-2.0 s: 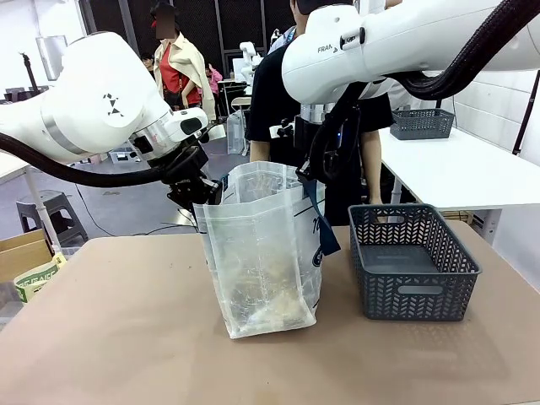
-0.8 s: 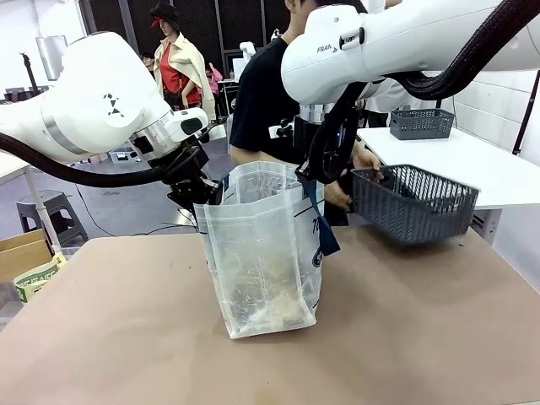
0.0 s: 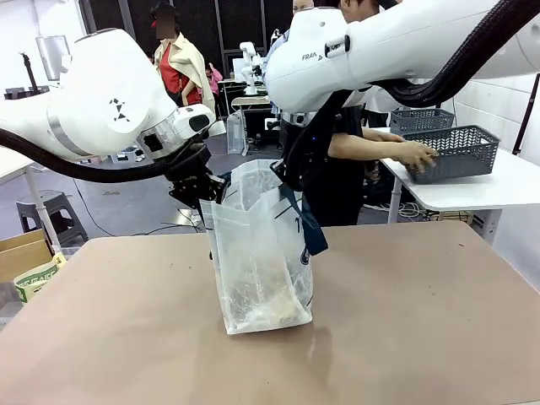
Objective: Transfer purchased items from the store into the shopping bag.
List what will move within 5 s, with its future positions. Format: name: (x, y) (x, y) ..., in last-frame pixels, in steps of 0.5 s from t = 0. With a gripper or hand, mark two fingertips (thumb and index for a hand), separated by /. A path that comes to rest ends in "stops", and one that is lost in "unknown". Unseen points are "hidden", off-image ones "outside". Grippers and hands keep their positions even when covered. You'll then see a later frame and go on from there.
dark gray perforated basket: (449, 154) (472, 157) (478, 159) stops
dark gray perforated basket: (422, 124) (422, 124) (422, 124) (422, 124) (422, 124) (422, 124) (422, 124) (422, 124) (422, 124) (417, 129) (434, 141)
hand on the left: (426, 147)/(439, 154) (456, 146)/(469, 154) (462, 149)/(476, 156) (442, 156)/(444, 161) (382, 205)/(379, 213) (373, 214)/(370, 223) (370, 219)/(365, 227) (365, 221)/(360, 230) (361, 221)/(355, 229) stops
hand on the right: (403, 140)/(409, 145) (431, 140)/(435, 147) (437, 140)/(442, 146) (424, 129)/(420, 140) outside outside outside (383, 132)/(386, 138) (402, 123)/(405, 127) (402, 123)/(404, 128) (410, 129)/(413, 137)
robot's left gripper: (221, 220)/(220, 220) (215, 222)/(214, 222) (216, 223)/(216, 223) (218, 222)/(218, 222) (219, 221)/(218, 221) (223, 216)/(223, 216) (229, 218)/(229, 218) (236, 218)/(235, 218) (245, 216)/(235, 217) (262, 206)/(236, 211) (265, 194)/(231, 204)
robot's right gripper: (297, 202)/(297, 203) (291, 203)/(291, 203) (289, 204)/(288, 204) (282, 207)/(281, 207) (280, 208)/(279, 208) (277, 208)/(276, 208) (273, 208)/(272, 208) (268, 207)/(268, 207) stops

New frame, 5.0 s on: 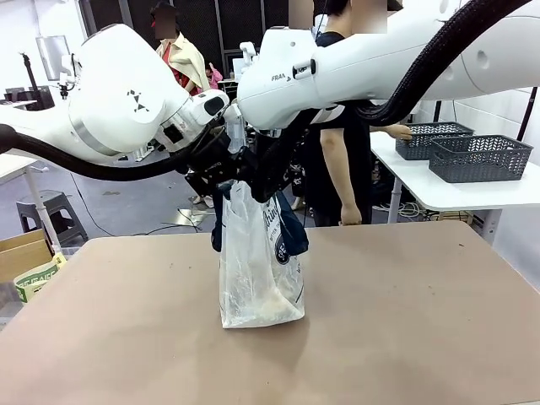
dark gray perforated basket: (434, 141) (445, 141) stops
hand on the left: (360, 219)/(354, 227) (354, 220)/(348, 227) (357, 219)/(350, 226) (354, 220)/(347, 226) (351, 221)/(345, 227) (350, 221)/(343, 227) (335, 221)/(325, 226) (315, 207)/(315, 217) (310, 207)/(315, 219) stops
hand on the right: (410, 129)/(413, 137) (425, 129)/(429, 137) (425, 129)/(429, 137) outside outside outside outside outside outside (305, 202)/(310, 206) (305, 202)/(310, 206)
robot's left gripper: (265, 194)/(231, 204) (270, 197)/(236, 207) (266, 215)/(235, 219) (260, 219)/(245, 220) (253, 218)/(252, 218) stops
robot's right gripper: (265, 207)/(265, 207) (264, 207)/(264, 207) (264, 207)/(264, 207) (265, 207)/(264, 207) (265, 207)/(265, 207) (265, 206)/(263, 206) (282, 192)/(258, 192) (322, 182)/(290, 183) (339, 163)/(325, 172) (348, 170)/(344, 177) (345, 165)/(341, 173)

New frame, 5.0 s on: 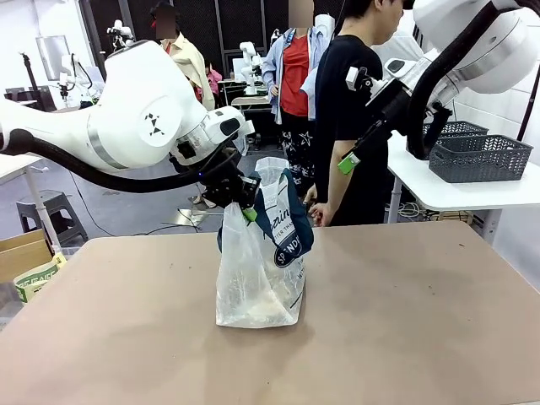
translucent shopping bag with navy handles: (262, 248) (259, 246) (230, 243) (192, 221) (147, 202) (110, 200) (94, 202) (89, 213) (71, 223) stops
robot's left gripper: (253, 219)/(252, 219) (250, 218)/(249, 218) (223, 202)/(222, 202) (186, 173)/(185, 173) (138, 150)/(137, 150) (94, 145)/(94, 144) (88, 152)/(87, 152) (84, 166)/(83, 166) (62, 177)/(61, 177) (63, 178)/(62, 178) (65, 184)/(64, 184)

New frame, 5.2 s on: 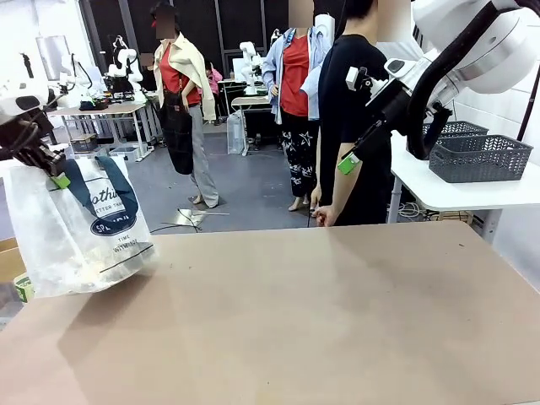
translucent shopping bag with navy handles: (77, 225) (79, 229) (88, 243) stops
hand on the left: (314, 213)/(319, 223) (314, 213)/(319, 223) (313, 214)/(318, 223) (311, 214)/(316, 223) (310, 213)/(315, 223) (310, 213)/(316, 223) (310, 214)/(316, 223) (308, 214)/(314, 223) (308, 214)/(313, 224) (306, 214)/(311, 224) (303, 209)/(309, 220)
hand on the right: (311, 210)/(316, 213) (312, 209)/(317, 213) (310, 207)/(316, 211) (309, 206)/(314, 211) (307, 206)/(312, 210) (308, 206)/(313, 210) (308, 207)/(313, 210) (306, 207)/(311, 210) (305, 206)/(310, 210) (304, 206)/(309, 209) (301, 202)/(306, 206)
robot's left gripper: (65, 185)/(64, 185) (68, 193)/(67, 193) (73, 210)/(72, 210) (71, 214)/(71, 213) (72, 214)/(70, 213) (79, 218)/(63, 212) (82, 214)/(55, 207) (84, 206)/(58, 198) (97, 188)/(77, 178) (138, 174)/(132, 161) (141, 170)/(146, 156)

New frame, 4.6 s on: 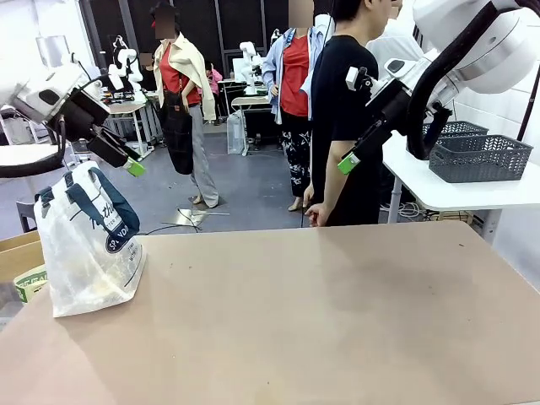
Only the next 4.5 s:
hand on the left: (305, 213)/(310, 224) (302, 208)/(309, 219) (302, 205)/(309, 215) stops
hand on the right: (304, 206)/(309, 209) (300, 201)/(305, 205) (300, 197)/(305, 202) stops

